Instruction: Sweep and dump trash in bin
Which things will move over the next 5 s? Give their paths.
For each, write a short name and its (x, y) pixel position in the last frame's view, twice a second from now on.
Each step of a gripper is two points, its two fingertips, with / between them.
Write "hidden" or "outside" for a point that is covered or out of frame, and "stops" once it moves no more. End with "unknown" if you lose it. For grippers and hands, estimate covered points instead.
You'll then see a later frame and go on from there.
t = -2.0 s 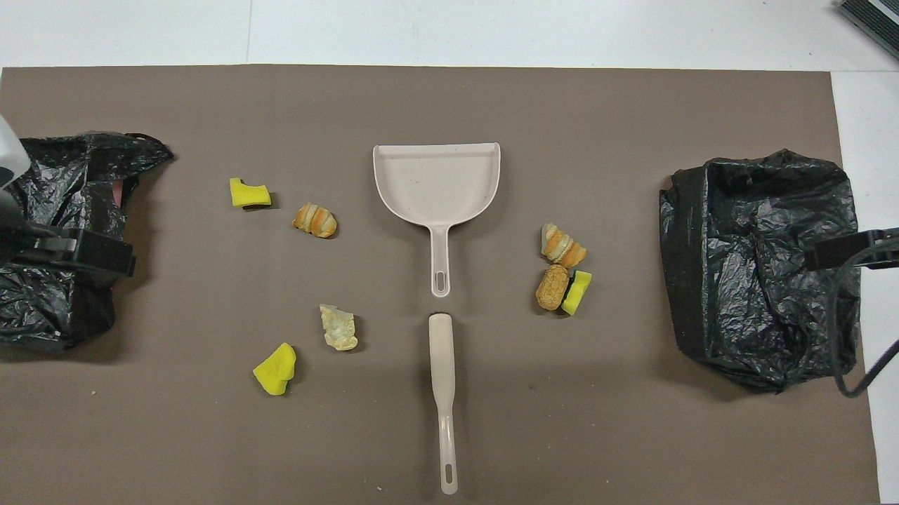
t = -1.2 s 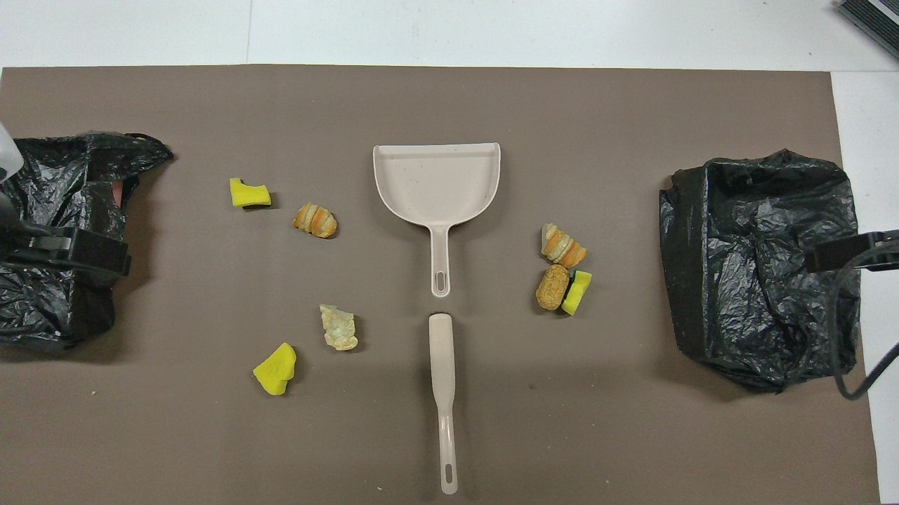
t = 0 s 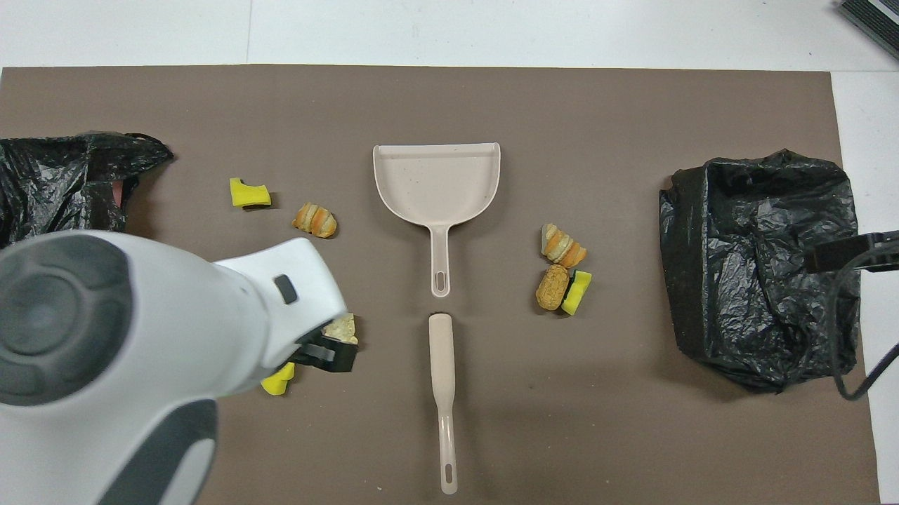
beige hand brush: (442, 398) (442, 398) (442, 398) (442, 398) (442, 398) (437, 397) (425, 392) (381, 358) (292, 298) (178, 200) (167, 209)
robot's left gripper: (337, 349)/(263, 328) (416, 401)/(352, 383) (456, 428)/(399, 415) (467, 436)/(417, 426) (463, 441)/(423, 433) (450, 442)/(434, 439) (423, 435)/(407, 431) (325, 374)/(308, 369) (217, 286)/(201, 279) (155, 240)/(140, 233) (147, 248)/(133, 242)
robot's right gripper: (891, 258)/(812, 263) (891, 259)/(811, 264) (891, 260)/(812, 265) (890, 263)/(811, 267) (890, 268)/(811, 273) (890, 269)/(811, 274) (809, 245)/(734, 254) (682, 235)/(614, 234) (530, 236)/(470, 233) (471, 249)/(419, 244) (466, 259)/(415, 259)

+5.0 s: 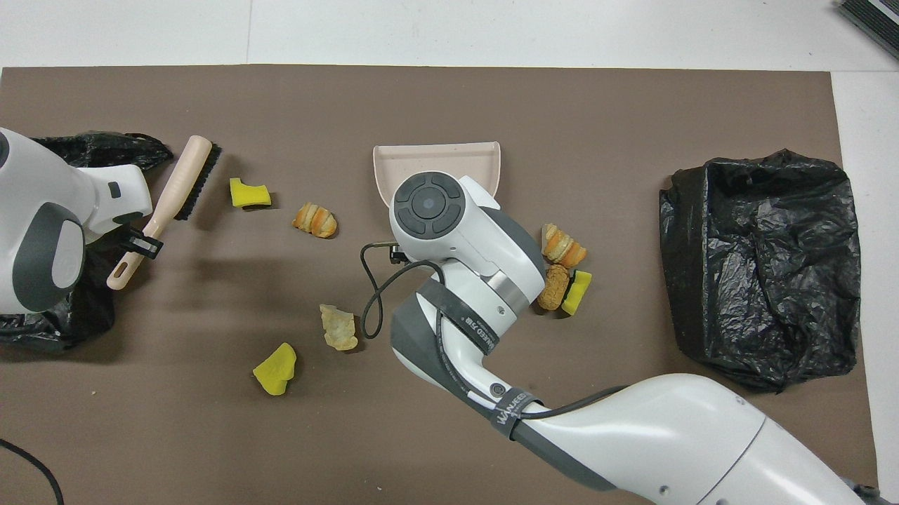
beige dustpan: (437, 196) (435, 195) (431, 188) (430, 202) (441, 273) (431, 311) (423, 319) stops
beige hand brush: (167, 209) (168, 213) (173, 219) (181, 224) (195, 230) (225, 238) (270, 269) (307, 305) (325, 332) (310, 362) (251, 399)
notched yellow sponge piece: (250, 194) (250, 194) (250, 194) (251, 194) (256, 198) (276, 216) (320, 257) (362, 294) (382, 313) (398, 324) (393, 324)
small croissant piece: (315, 220) (315, 220) (315, 220) (315, 220) (315, 220) (316, 222) (345, 237) (378, 255) (392, 264) (413, 271) (416, 274)
pale bread piece: (339, 327) (339, 327) (339, 327) (339, 327) (339, 327) (339, 327) (339, 327) (342, 330) (365, 350) (379, 362) (373, 362)
robot's left gripper: (147, 248)/(133, 242) (149, 255)/(135, 249) (159, 263)/(144, 257) (166, 262)/(151, 257) (188, 271)/(173, 265) (208, 277)/(195, 269) (244, 293)/(234, 283) (280, 345)/(270, 335) (317, 383)/(305, 372) (296, 419)/(281, 411) (252, 436)/(234, 439)
robot's right gripper: (465, 260)/(414, 260) (458, 261)/(436, 262) (460, 254)/(443, 259) (525, 267)/(513, 282) (529, 313)/(524, 331) (516, 331)/(511, 348) (504, 333)/(499, 351) (506, 343)/(501, 361) (508, 344)/(503, 361) (508, 344)/(503, 361) (501, 337)/(497, 354)

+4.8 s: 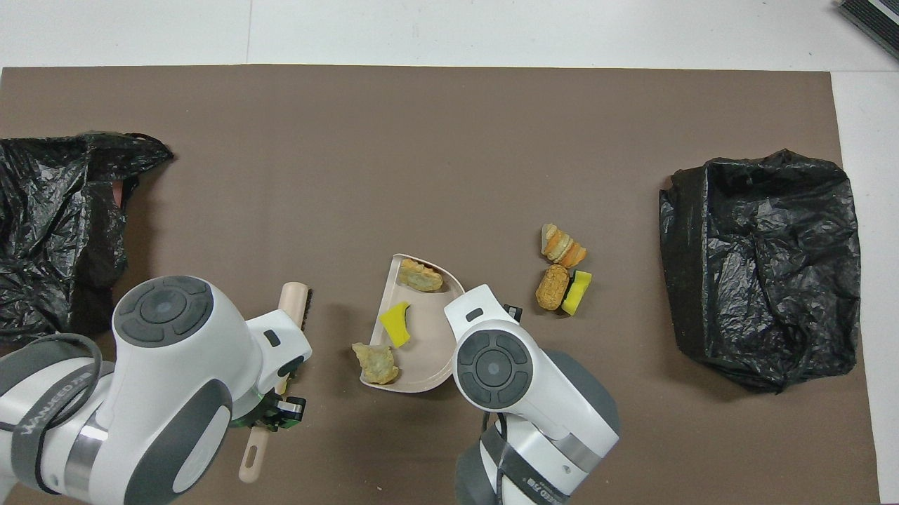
beige dustpan: (423, 324) (417, 324) (417, 324) (417, 324) (417, 324) (417, 324) (417, 324) (419, 324) (445, 319) (590, 269) (679, 248)
beige hand brush: (275, 379) (223, 423) (260, 403) (294, 385) (328, 376) (378, 364) (393, 358) (370, 365) (366, 387) (387, 430) (404, 445)
notched yellow sponge piece: (396, 324) (389, 324) (389, 324) (389, 324) (390, 324) (413, 318) (433, 316) (434, 317) (460, 312) (611, 267) (700, 247)
small croissant piece: (420, 275) (412, 274) (412, 274) (412, 274) (412, 274) (414, 274) (414, 274) (416, 273) (441, 269) (585, 214) (673, 189)
pale bread piece: (375, 362) (371, 362) (371, 362) (372, 362) (378, 358) (404, 348) (417, 349) (416, 353) (441, 348) (581, 305) (666, 285)
yellow sponge wedge: hidden (275, 369) (293, 359) (315, 348) (349, 337) (391, 323) (413, 313) (405, 313) (417, 310) (556, 258) (641, 235)
robot's left gripper: (275, 421)/(257, 418) (240, 461)/(221, 469) (273, 437)/(260, 449) (328, 409)/(315, 417) (353, 415)/(337, 419) (387, 402)/(371, 402) (392, 404)/(375, 403) (371, 418)/(354, 416) (362, 438)/(344, 437) (399, 485)/(382, 485) (421, 502)/(405, 503)
robot's right gripper: (505, 340)/(501, 358) (499, 334)/(495, 351) (499, 334)/(496, 351) (500, 335)/(496, 352) (501, 335)/(497, 353) (501, 335)/(497, 353) (501, 335)/(497, 353) (506, 337)/(502, 354) (560, 328)/(556, 347) (724, 291)/(717, 311) outside

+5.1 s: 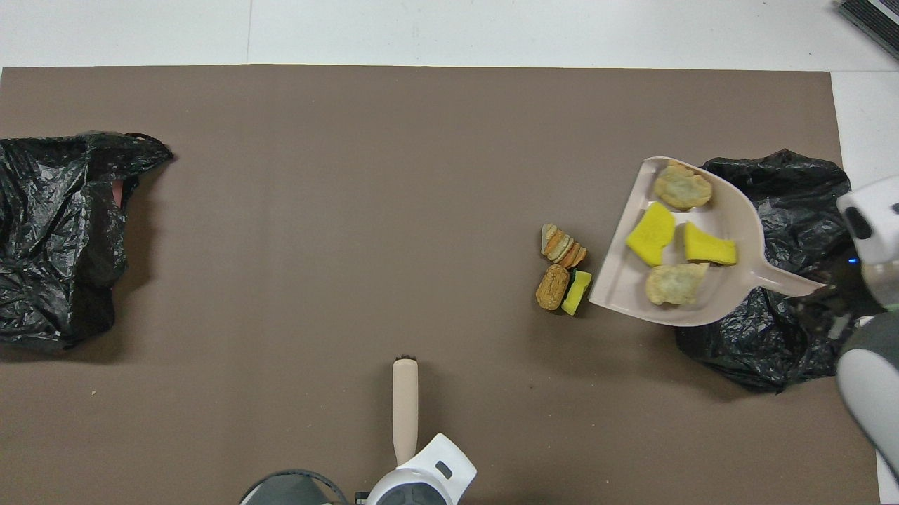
beige dustpan: (688, 245) (838, 273) (835, 281) (832, 288) (838, 295) (856, 295) (806, 262) (697, 224) (562, 200) (480, 193) (431, 192)
beige hand brush: (406, 446) (416, 460) stops
notched yellow sponge piece: (709, 245) (845, 261) (815, 270) (792, 279) (784, 287) (745, 318) (740, 331) stops
small croissant piece: (683, 187) (805, 214) (765, 234) (736, 249) (739, 249) (747, 245) stops
pale bread piece: (676, 283) (819, 306) (785, 313) (758, 319) (757, 318) (763, 317) (764, 317) hidden (764, 317) stops
yellow sponge wedge: (650, 233) (791, 262) (764, 273) (744, 282) (744, 283) (741, 275) hidden hidden (740, 274) stops
robot's left gripper: (421, 502)/(405, 503) outside (444, 490)/(388, 493) (379, 377)/(320, 374) (246, 263)/(178, 254) (97, 243)/(11, 230) (74, 225)/outside (66, 231)/outside (69, 233)/outside (72, 238)/outside (76, 246)/outside
robot's right gripper: outside outside outside outside outside outside outside (807, 292)/(785, 307) (602, 296)/(580, 299) (459, 267)/(439, 268) (420, 265)/(402, 265)

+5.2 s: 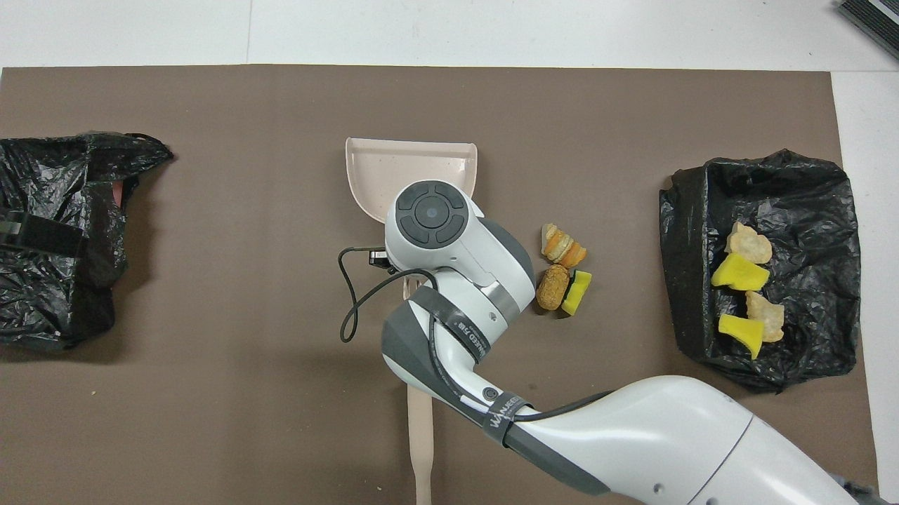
beige dustpan: (412, 192) (409, 201) (409, 202) (409, 202) (409, 202) (409, 202) (409, 202) (409, 201) (409, 184) (415, 191) (426, 228)
beige hand brush: (421, 460) (421, 460) (421, 460) (421, 460) (421, 460) (421, 460) (421, 463) (423, 467) (479, 445) (540, 396) (622, 304)
robot's left gripper: (82, 251)/outside (89, 253)/(3, 240) (98, 248)/(13, 233) (210, 230)/(131, 218) (368, 252)/(306, 246) (429, 269)/(375, 266) (430, 262)/(382, 260) (426, 265)/(388, 264) (401, 249)/(384, 246) (368, 263)/(355, 250) (359, 275)/(354, 258)
robot's right gripper: (419, 268)/(401, 267) (433, 271)/(388, 271) (446, 343)/(381, 344) (446, 481)/(382, 485) outside outside outside outside outside (591, 417)/(574, 418) (664, 339)/(648, 342)

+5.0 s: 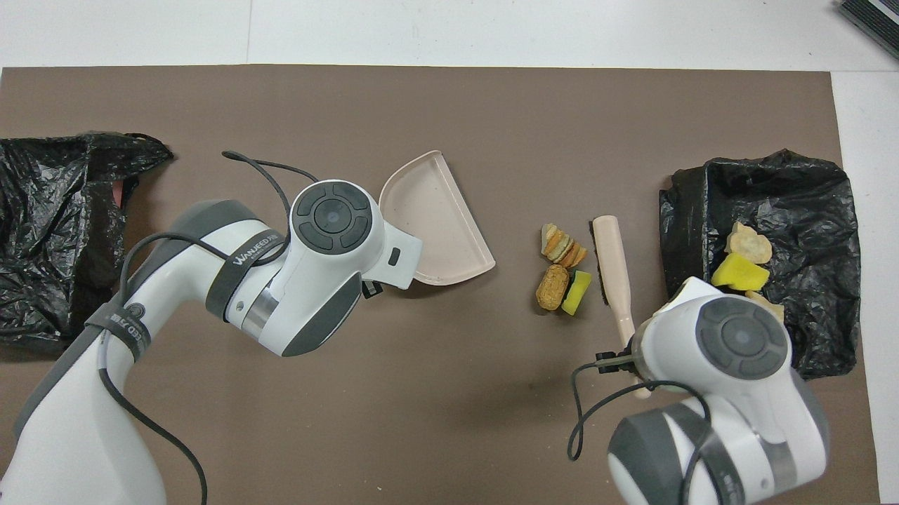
beige dustpan: (426, 226) (441, 291) (444, 318) (432, 313) (422, 301) (417, 289) (413, 285) (411, 285) (370, 277) (263, 254) (185, 243)
beige hand brush: (622, 304) (620, 299) (544, 315) (484, 322) (488, 310) (527, 276) (517, 260) (480, 296) (530, 313) (499, 356) (447, 379)
striped croissant piece: (563, 247) (563, 247) (504, 244) (469, 236) (459, 236) (479, 244) (473, 249) (428, 288) (389, 281) (286, 259) (211, 248)
brown bread nugget: (552, 288) (552, 288) (503, 296) (419, 281) (406, 268) (393, 259) (389, 257) (389, 257) (353, 245) (245, 221) (164, 210)
yellow sponge piece with dark backing: (576, 292) (576, 292) (528, 307) (435, 328) (421, 321) (415, 311) (411, 310) (409, 323) (361, 313) (253, 293) (177, 286)
robot's left gripper: (359, 274)/(354, 257) (363, 315)/(360, 297) (365, 340)/(363, 322) (354, 336)/(351, 318) (342, 326)/(337, 310) (339, 325)/(333, 309) (339, 325)/(332, 309) (336, 324)/(331, 308) (299, 306)/(295, 289) (167, 290)/(163, 271) outside
robot's right gripper: (664, 340)/(648, 343) (641, 342)/(627, 345) (568, 361)/(554, 364) (487, 375)/(472, 377) (534, 359)/(518, 362) (572, 293)/(559, 301) (531, 322)/(519, 330) (507, 355)/(493, 360) (568, 374)/(550, 374) (504, 435)/(486, 437) (447, 450)/(431, 450)

